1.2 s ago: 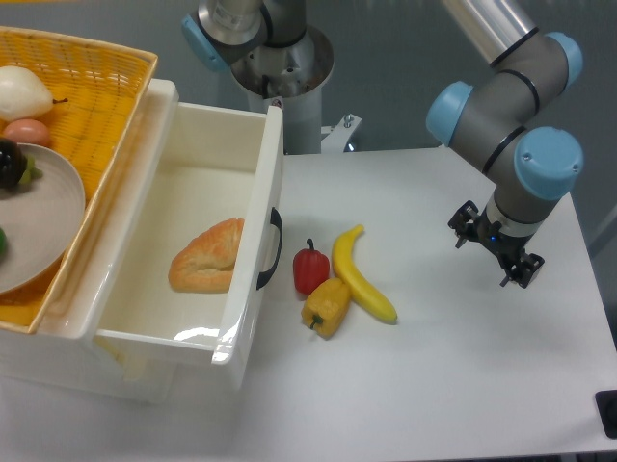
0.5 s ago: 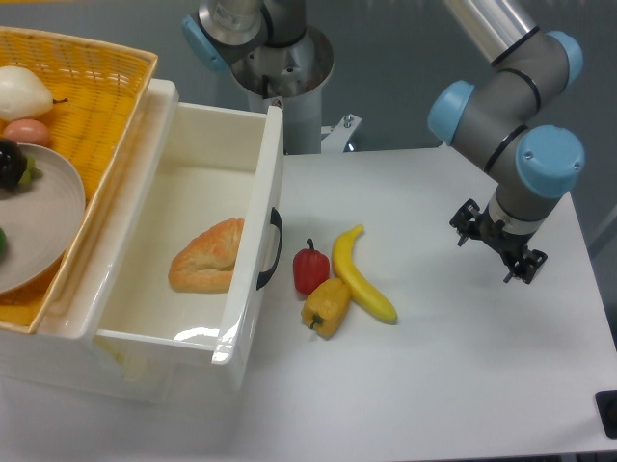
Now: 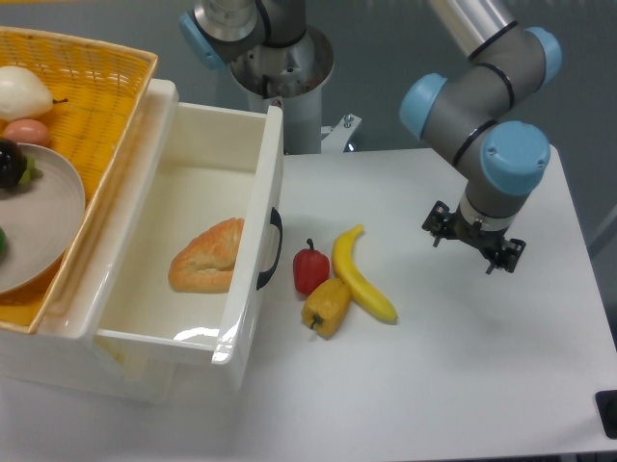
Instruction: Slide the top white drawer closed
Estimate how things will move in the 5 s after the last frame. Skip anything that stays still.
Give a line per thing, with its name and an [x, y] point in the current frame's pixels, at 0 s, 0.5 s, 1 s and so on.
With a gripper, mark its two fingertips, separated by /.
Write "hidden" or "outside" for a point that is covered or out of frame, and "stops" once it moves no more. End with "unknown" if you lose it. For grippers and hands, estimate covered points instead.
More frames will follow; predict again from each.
top white drawer: [196, 239] [196, 239] [196, 239] [196, 239] [196, 239] [196, 239] [196, 239] [186, 240] [177, 238] [164, 236] [151, 235]
triangular golden bread: [209, 258] [209, 258] [209, 258] [209, 258] [209, 258] [209, 258] [209, 258] [201, 259] [193, 257] [180, 255] [167, 255]
gripper: [487, 266]/[438, 242] [448, 251]/[407, 241] [374, 249]/[354, 244] [340, 252]/[335, 251] [334, 256]/[328, 255] [297, 262]/[291, 260] [282, 261]/[276, 259] [274, 261]/[268, 259] [265, 259]/[258, 256] [252, 256]/[245, 253] [242, 257]/[234, 253]

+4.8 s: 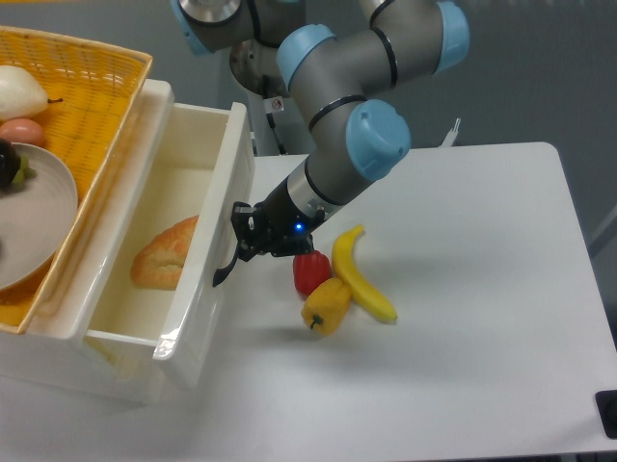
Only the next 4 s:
top white drawer: [157, 236] [144, 235] [130, 234] [118, 231] [107, 230] [100, 229] stops
triangular golden bread: [173, 255] [159, 254] [144, 253] [131, 251] [121, 249] hidden hidden hidden hidden
gripper: [246, 257]/[239, 253] [235, 256]/[227, 253] [217, 257]/[209, 253] [206, 256]/[198, 252] [192, 256]/[184, 253] [181, 257]/[172, 254] [238, 264]/[204, 252] [384, 262]/[329, 256] [496, 248]/[441, 227]

